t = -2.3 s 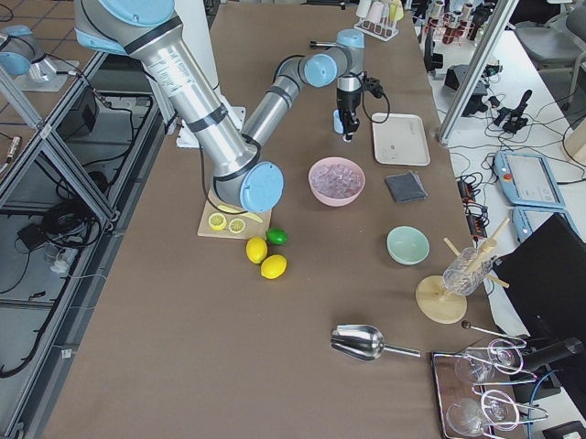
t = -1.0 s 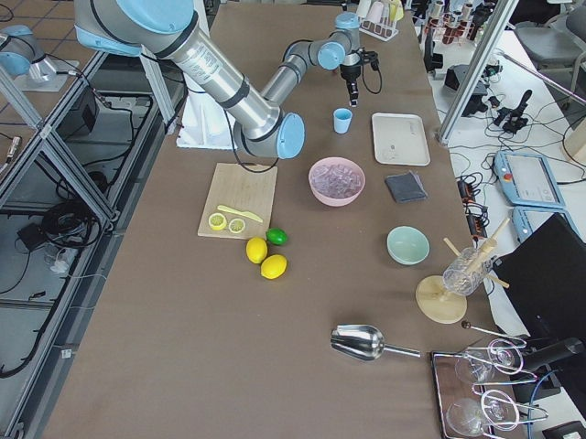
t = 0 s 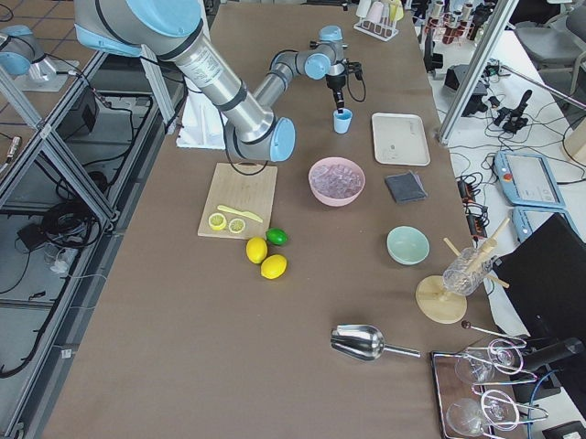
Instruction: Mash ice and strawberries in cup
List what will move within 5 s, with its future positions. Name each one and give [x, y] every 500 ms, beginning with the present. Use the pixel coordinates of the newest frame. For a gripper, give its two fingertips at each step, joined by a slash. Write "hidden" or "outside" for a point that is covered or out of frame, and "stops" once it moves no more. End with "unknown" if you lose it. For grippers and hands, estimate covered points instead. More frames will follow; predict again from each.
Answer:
robot's left gripper: [346, 5]/[343, 12] [346, 5]/[343, 12] [346, 5]/[343, 12] [349, 5]/[345, 11] [355, 10]/[351, 17] [351, 31]/[344, 38] [343, 64]/[335, 73] stops
robot's right gripper: [339, 110]/[340, 113] [339, 111]/[339, 113] [340, 111]/[342, 115] [343, 105]/[345, 113] [355, 99]/[358, 108] [359, 134]/[364, 145] [360, 164]/[366, 177] [356, 178]/[362, 193] stops

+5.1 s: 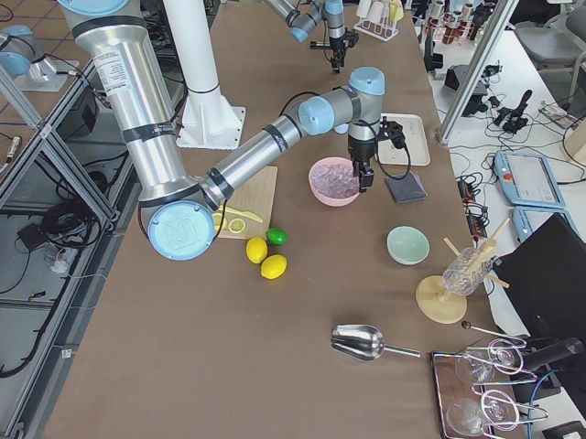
red strawberry: [337, 70] [337, 70] [337, 70] [339, 68] [347, 59] hidden hidden hidden hidden hidden hidden
robot's left gripper: [339, 68]/[335, 74] [338, 70]/[335, 74] [338, 71]/[336, 74] [340, 67]/[338, 70] [350, 60]/[348, 63] [347, 78]/[346, 80] [346, 100]/[344, 103] [349, 110]/[348, 113] [346, 113]/[345, 117] [346, 107]/[342, 116] [358, 82]/[357, 91]

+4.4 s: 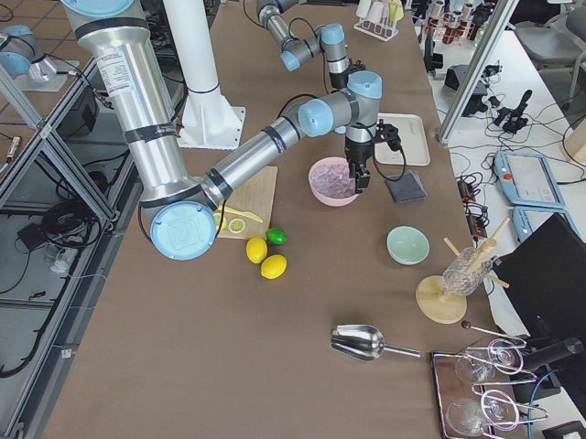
metal muddler with black tip: hidden hidden [328, 45] [328, 45] [328, 45] [328, 45] [328, 45] [328, 45] [328, 45] [334, 43] [340, 41]
robot's left gripper: [345, 109]/[342, 117] [355, 88]/[353, 97] [371, 47]/[372, 56] [372, 24]/[373, 32] [359, 27]/[359, 36] [347, 31]/[347, 39] [341, 33]/[341, 42] [339, 39]/[338, 48] [338, 44]/[337, 51] [338, 47]/[338, 50] [345, 43]/[345, 46]
robot's right gripper: [352, 178]/[358, 192] [353, 178]/[359, 192] [353, 177]/[359, 191] [355, 184]/[363, 200] [359, 181]/[370, 200] [363, 176]/[372, 198] [360, 192]/[369, 215] [357, 201]/[367, 225] stops

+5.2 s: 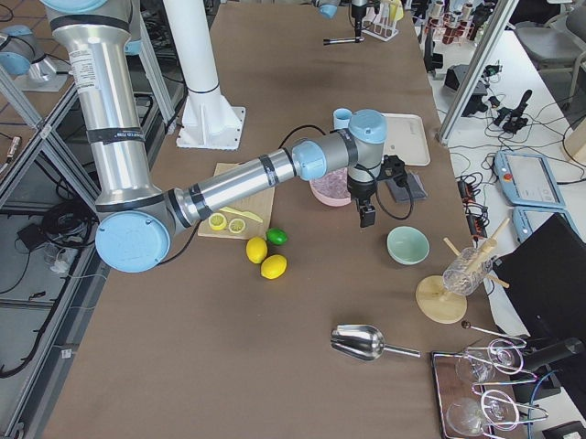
metal muddler with black tip: [343, 40] [354, 50] [353, 59] [351, 68] [351, 75] [353, 78] [355, 85] [357, 92] stops
robot's left gripper: [354, 41]/[354, 44] [369, 45]/[369, 48] [368, 59]/[368, 61] [364, 61]/[364, 63] [362, 63]/[361, 65] [365, 65]/[364, 67] [368, 72]/[367, 75] [370, 79]/[369, 82] [368, 86]/[368, 89] [369, 81]/[368, 84] [372, 76]/[371, 79]
robot's right gripper: [354, 201]/[364, 225] [353, 196]/[362, 221] [344, 198]/[353, 223] [336, 205]/[343, 231] [333, 217]/[336, 245] [331, 219]/[333, 247] stops

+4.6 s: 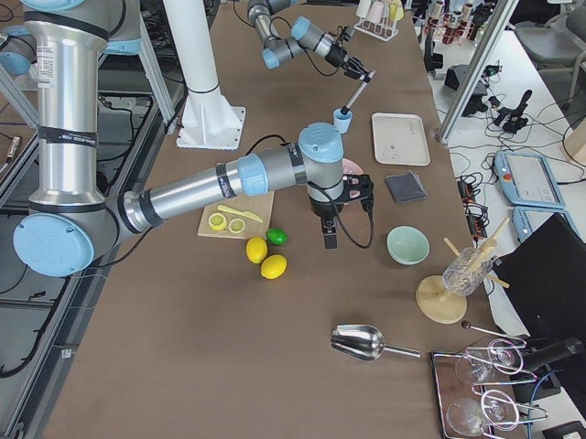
metal muddler with black tip: [357, 93] [356, 96] [355, 99] [359, 93] [368, 80] [373, 66] [365, 54] [353, 43] [342, 36] [334, 37] [333, 42]
robot's left gripper: [369, 79]/[368, 82] [372, 77]/[371, 80] [369, 85]/[368, 88] [365, 88]/[364, 92] [378, 67]/[377, 70] [390, 52]/[390, 55] [380, 40]/[380, 43] [362, 34]/[362, 37] [347, 32]/[348, 35] [343, 38]/[344, 41] [342, 39]/[342, 43]

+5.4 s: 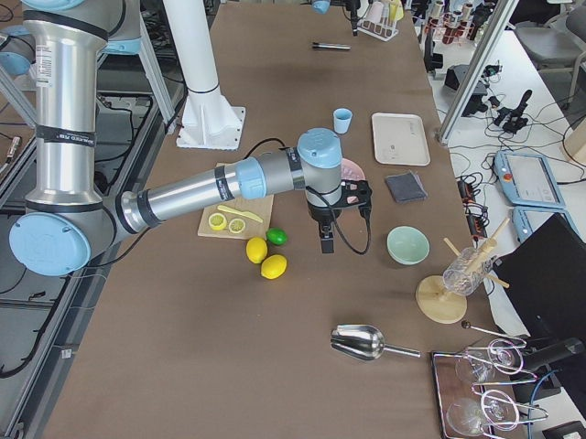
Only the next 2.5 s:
robot's left gripper: [352, 30]/[352, 37] [366, 13]/[367, 19] outside/[372, 2] outside/[373, 1] outside/[368, 2] outside/[351, 5]
robot's right gripper: [327, 222]/[328, 251] [326, 224]/[327, 253] [326, 244]/[325, 273] [328, 259]/[328, 288] [329, 267]/[330, 296] [327, 267]/[327, 297]

